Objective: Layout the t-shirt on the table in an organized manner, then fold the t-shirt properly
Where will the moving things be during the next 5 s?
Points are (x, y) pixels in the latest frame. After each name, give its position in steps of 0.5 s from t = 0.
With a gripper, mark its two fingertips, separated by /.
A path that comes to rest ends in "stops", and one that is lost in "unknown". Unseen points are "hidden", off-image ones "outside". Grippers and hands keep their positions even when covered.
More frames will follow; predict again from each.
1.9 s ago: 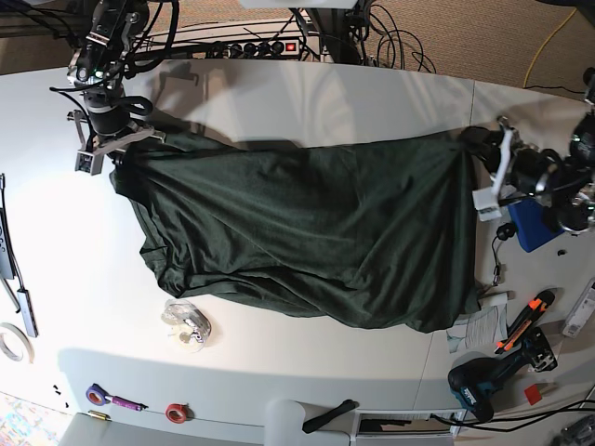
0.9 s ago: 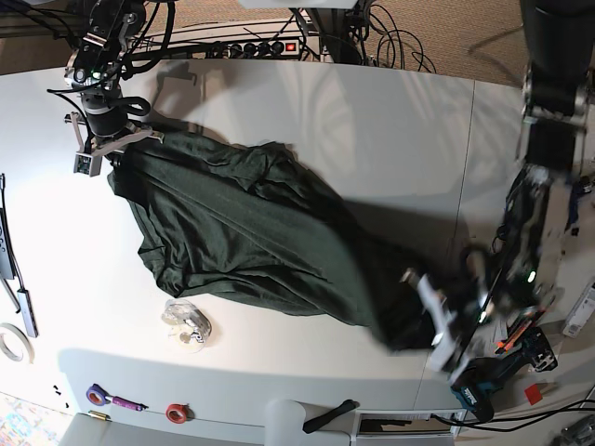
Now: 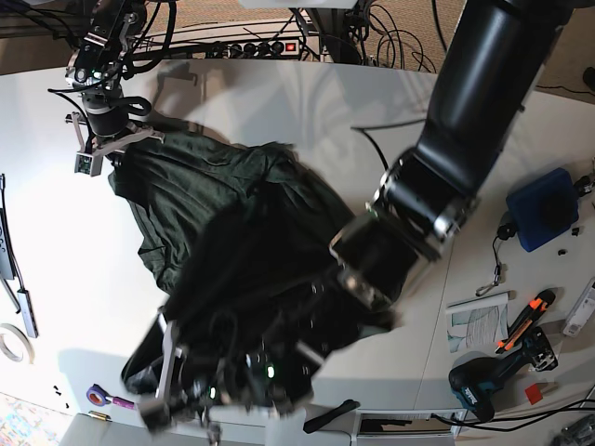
dark green long-sleeved t-shirt: (237, 246) (231, 251) (245, 240) (247, 237) (248, 237) (249, 237) (249, 236) (250, 235) (252, 236) (247, 238) (244, 239)
robot's left gripper: (133, 399)/(132, 397) (128, 436)/(128, 435) (206, 368)/(190, 345) (377, 294)/(363, 277) (355, 197)/(342, 175) (339, 199)/(321, 175) (331, 209)/(312, 188) (377, 175)/(376, 174) (444, 226)/(443, 224) (415, 389)/(414, 388) outside

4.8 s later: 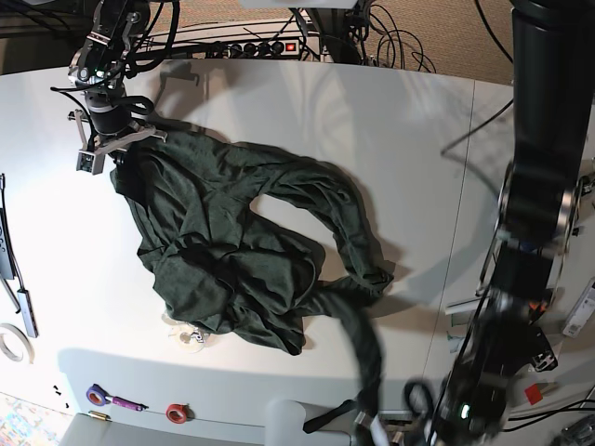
dark green long-sleeved t-shirt: (244, 239) (244, 239) (244, 239) (244, 239) (244, 239) (243, 236) (240, 234) (234, 224) (234, 215) stops
robot's left gripper: outside outside (397, 318)/(378, 307) (368, 326)/(348, 311) (363, 296)/(361, 295) (441, 254)/(440, 253) (440, 214)/(439, 213) (495, 149)/(493, 147) (512, 155)/(489, 144) (399, 226)/(378, 207) (257, 271)/(244, 250)
robot's right gripper: (135, 157)/(133, 156) (134, 158)/(132, 157) (134, 158)/(132, 158) (135, 157)/(133, 157) (135, 157)/(133, 157) (135, 157)/(133, 157) (121, 161)/(119, 160) (118, 160)/(116, 159) stops

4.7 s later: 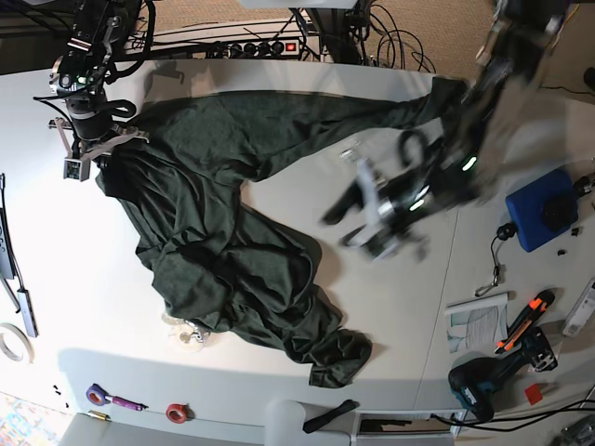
dark green long-sleeved t-shirt: (234, 214) (234, 214) (234, 214) (234, 214) (234, 214) (235, 214) (235, 214) (236, 214) (251, 219) (270, 226) (271, 219)
robot's left gripper: (340, 247)/(324, 227) (225, 269)/(215, 248) (230, 293)/(220, 274) (235, 301)/(223, 283) (232, 271)/(221, 253) (237, 285)/(224, 267) (228, 288)/(227, 287) (298, 347)/(297, 346) (460, 388)/(459, 388) (506, 373)/(505, 373) (508, 295)/(507, 295)
robot's right gripper: (116, 159)/(114, 159) (116, 158)/(114, 158) (116, 159)/(114, 158) (116, 159)/(114, 158) (116, 159)/(114, 158) (116, 159)/(114, 158) (116, 160)/(114, 160) (116, 160)/(113, 160) (115, 160)/(113, 160) (117, 161)/(115, 160) (100, 164)/(98, 164)

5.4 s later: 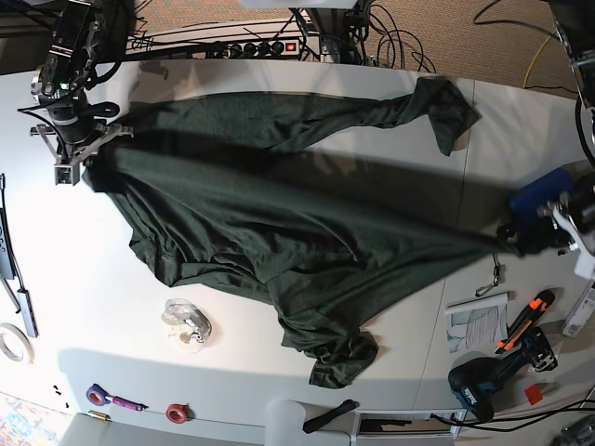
dark green long-sleeved t-shirt: (271, 216) (271, 214) (271, 213) (271, 213) (269, 209) (266, 205) (263, 201) stops
robot's left gripper: (524, 256)/(523, 256) (503, 250)/(503, 249) (488, 262)/(475, 257) (476, 244)/(463, 239) (458, 242)/(457, 242) (460, 202)/(459, 202) (465, 190)/(464, 190) (468, 156)/(467, 156) (467, 180)/(459, 174) (442, 259)/(432, 252) (357, 254)/(347, 244)
robot's right gripper: (99, 154)/(97, 154) (102, 143)/(100, 143) (102, 140)/(100, 140) (102, 140)/(100, 140) (93, 139)/(91, 139) (72, 145)/(70, 145) (73, 144)/(70, 144) (73, 144)/(70, 144) (84, 149)/(65, 151) (83, 149)/(65, 151) (53, 160)/(34, 160)

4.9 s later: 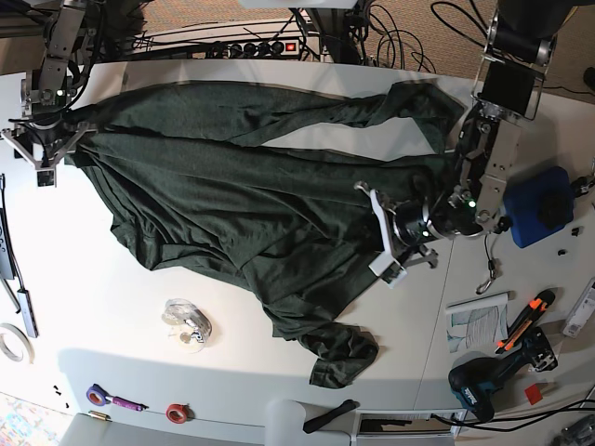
robot's left gripper: (359, 254)/(349, 244) (359, 254)/(348, 245) (360, 252)/(350, 242) (360, 246)/(350, 237) (370, 282)/(358, 273) (336, 312)/(320, 305) (320, 315)/(306, 301) (289, 305)/(288, 304) (385, 315)/(384, 314) (323, 303)/(308, 293) (338, 344)/(322, 335)
robot's right gripper: (55, 153)/(36, 154) (111, 220)/(81, 220) (142, 235)/(112, 240) (127, 233)/(97, 238) (84, 232)/(84, 232) (85, 232)/(84, 232) (89, 231)/(89, 231) (89, 230)/(89, 230) (89, 233)/(89, 233) (92, 230)/(91, 230) (93, 230)/(93, 230)

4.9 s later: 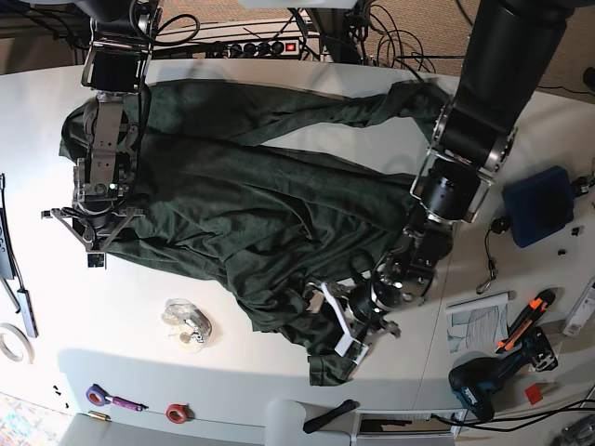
dark green long-sleeved t-shirt: (258, 200) (258, 200) (258, 200) (258, 200) (258, 200) (266, 204) (270, 206) stops
robot's left gripper: (333, 342)/(317, 333) (338, 329)/(323, 324) (343, 312)/(328, 308) (314, 296)/(297, 290) (322, 292)/(321, 292) (403, 299)/(402, 299) (452, 305)/(451, 305) (444, 286)/(433, 288) (441, 290)/(427, 292) stops
robot's right gripper: (93, 229)/(93, 229) (93, 230)/(93, 230) (93, 230)/(93, 230) (93, 230)/(93, 230) (93, 229)/(93, 229) (91, 228)/(91, 228) (79, 226)/(79, 226) (79, 226)/(79, 226) (116, 283)/(92, 283) (184, 251)/(163, 254) (175, 260)/(173, 260)

